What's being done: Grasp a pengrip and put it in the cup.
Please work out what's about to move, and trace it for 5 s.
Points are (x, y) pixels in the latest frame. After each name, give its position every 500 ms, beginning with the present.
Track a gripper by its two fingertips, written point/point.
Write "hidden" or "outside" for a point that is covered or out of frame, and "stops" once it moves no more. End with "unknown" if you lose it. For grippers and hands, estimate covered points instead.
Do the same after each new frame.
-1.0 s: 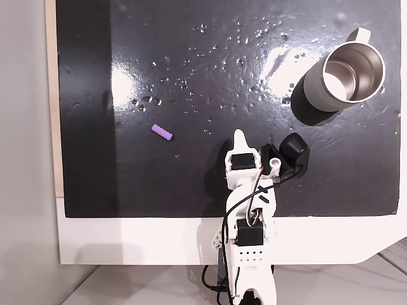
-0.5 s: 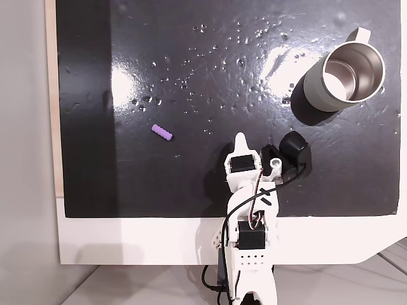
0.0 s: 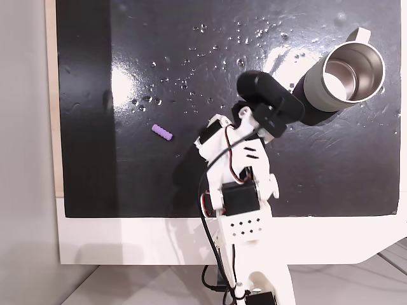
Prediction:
gripper: (221, 118)/(221, 118) (195, 111)/(183, 111) (176, 116)/(159, 121) (158, 124)/(143, 130) (169, 138)/(154, 145) (169, 138)/(168, 139) (198, 126)/(197, 126) (264, 103)/(264, 102) (345, 80)/(344, 80) (381, 52)/(380, 52) (384, 63)/(383, 62)

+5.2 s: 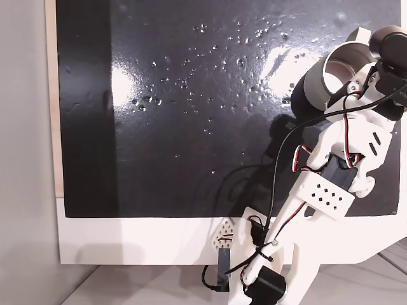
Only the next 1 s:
gripper: (382, 63)/(381, 62) (385, 65)/(356, 46) (386, 66)/(357, 45)

